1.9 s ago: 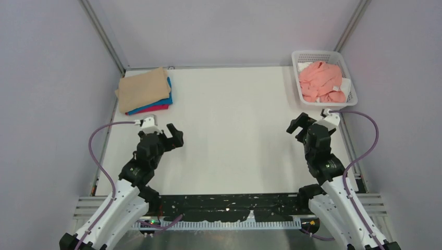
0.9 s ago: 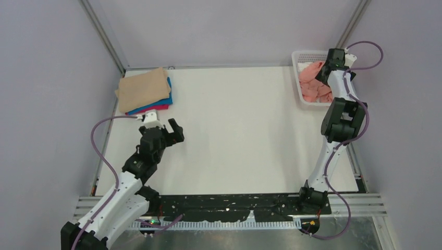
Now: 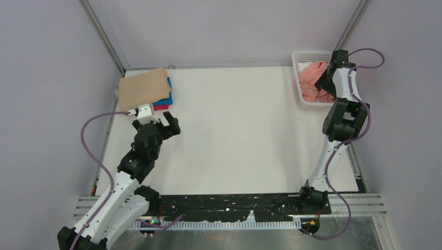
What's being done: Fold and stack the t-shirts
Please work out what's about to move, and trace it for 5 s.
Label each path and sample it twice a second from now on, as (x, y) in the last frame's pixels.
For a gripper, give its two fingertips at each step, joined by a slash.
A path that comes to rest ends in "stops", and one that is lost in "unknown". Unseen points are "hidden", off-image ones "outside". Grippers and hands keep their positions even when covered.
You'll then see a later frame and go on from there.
salmon pink t-shirt: (322, 82) (323, 90) (324, 83) (303, 71) (223, 76) (204, 113) (233, 131) stops
white plastic laundry basket: (324, 79) (328, 87) stops
crumpled white t-shirt: (325, 83) (328, 91) (328, 92) hidden (329, 93) stops
robot's left gripper: (155, 124)/(176, 118) (151, 123)/(171, 117) (151, 123)/(171, 117) (152, 123)/(173, 117) (151, 131)/(170, 124) (142, 141)/(160, 131) (151, 143)/(169, 134) (160, 121)/(178, 111) (174, 103)/(187, 96) (185, 105)/(188, 104) (185, 109)/(185, 108)
robot's right gripper: (320, 91)/(333, 100) (330, 109)/(342, 113) (335, 97)/(336, 97) (312, 20)/(314, 20) (225, 14)/(226, 13) (243, 69)/(244, 69) (287, 105)/(304, 108) (245, 118)/(264, 113) (222, 144)/(238, 134) (223, 142)/(240, 132) (221, 141)/(235, 133)

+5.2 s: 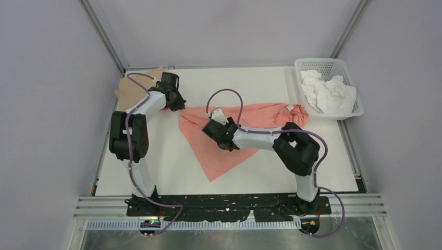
salmon pink t-shirt: (232, 132) (230, 132) (216, 126) (223, 111) (226, 144) (224, 146) (229, 143) (228, 141) (228, 139) (230, 138) (238, 142)
robot's left gripper: (182, 107)/(183, 107) (178, 109)/(179, 109) (162, 92)/(162, 91) (107, 102)/(107, 102) (91, 105)/(91, 106) (166, 92)/(166, 92) (184, 90)/(184, 90) (178, 79)/(192, 69) (178, 96)/(194, 88) (177, 136)/(193, 127) (190, 154)/(207, 148)
robot's right gripper: (226, 138)/(236, 132) (248, 134)/(248, 134) (278, 88)/(279, 87) (324, 68)/(325, 67) (356, 51)/(357, 50) (279, 52)/(281, 51) (265, 75)/(266, 74) (254, 67)/(270, 62) (246, 89)/(264, 87) (244, 130)/(261, 129) (258, 134)/(276, 137)

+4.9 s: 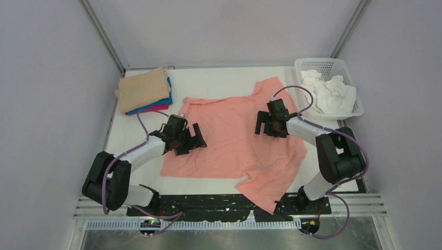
robot's left gripper: (189, 152)/(206, 146) (187, 134)/(205, 127) (191, 116)/(208, 109) (196, 102)/(210, 93) (197, 64)/(210, 53) (180, 84)/(197, 75) (184, 122)/(200, 115) (191, 141)/(207, 133) (188, 143)/(205, 136) (173, 125)/(186, 118) (179, 119)/(187, 116)
robot's right gripper: (257, 133)/(274, 136) (258, 131)/(277, 132) (253, 134)/(271, 134) (253, 136)/(272, 136) (256, 136)/(274, 135) (256, 133)/(274, 133) (245, 127)/(264, 125) (234, 124)/(252, 122) (216, 137)/(232, 133) (220, 139)/(236, 135) (222, 138)/(238, 134)

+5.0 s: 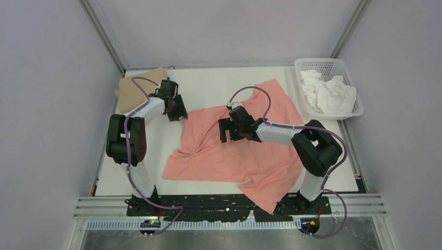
robot's left gripper: (180, 119)/(186, 116) (182, 106)/(182, 106) (176, 78)/(190, 79) (172, 102)/(191, 97) (186, 138)/(203, 133) (180, 150)/(198, 144) (173, 161)/(191, 154) (176, 140)/(195, 133) (185, 124)/(202, 118) (186, 113)/(203, 107) (187, 102)/(202, 95)
robot's right gripper: (222, 138)/(239, 134) (225, 137)/(242, 134) (228, 137)/(245, 133) (228, 130)/(245, 126) (237, 95)/(254, 98) (249, 87)/(263, 96) (252, 86)/(264, 97) (257, 79)/(268, 91) (257, 77)/(267, 89) (260, 72)/(270, 84) (261, 68)/(271, 79)

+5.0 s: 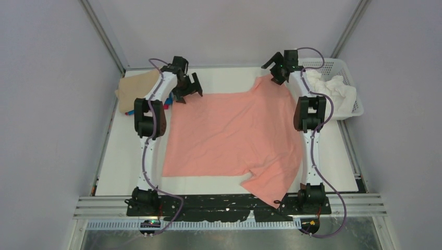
salmon pink t-shirt: (237, 137) (237, 137) (237, 137) (237, 137) (237, 137) (237, 137) (237, 137) (237, 136) (237, 134) (237, 128) (237, 123)
robot's left gripper: (187, 102)/(202, 95) (174, 99)/(193, 92) (154, 175)/(172, 164) (159, 178)/(167, 170) (166, 171)/(166, 171) (165, 170)/(166, 170) (164, 170)/(165, 170) (162, 170)/(162, 169) (163, 165)/(164, 165) (167, 145)/(167, 144) (164, 137)/(165, 137)
robot's right gripper: (261, 68)/(271, 79) (260, 81)/(278, 86) (265, 155)/(285, 153) (259, 177)/(278, 171) (260, 191)/(278, 181) (267, 206)/(277, 199) (272, 208)/(276, 205) (274, 201)/(274, 201) (277, 189)/(278, 189) (279, 147)/(279, 147) (284, 121)/(285, 121)

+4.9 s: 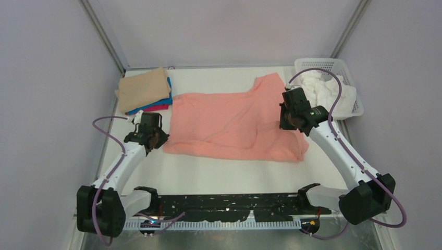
salmon pink t-shirt: (237, 124) (237, 120) (237, 119) (237, 119) (237, 119) (236, 127) (235, 139) (234, 145) stops
robot's left gripper: (164, 139)/(165, 139) (162, 135)/(163, 135) (164, 131)/(165, 131) (154, 132)/(169, 118) (178, 140)/(193, 129) (175, 146)/(191, 136) (169, 164)/(184, 153) (166, 174)/(181, 161) (154, 143)/(172, 132) (158, 104)/(177, 101) (155, 114)/(173, 109)
robot's right gripper: (283, 125)/(283, 125) (286, 109)/(287, 109) (280, 101)/(281, 101) (274, 99)/(293, 99) (261, 128)/(278, 132) (264, 139)/(282, 144) (267, 157)/(284, 163) (267, 163)/(284, 169) (267, 120)/(285, 122) (260, 95)/(269, 80) (262, 95)/(273, 83)

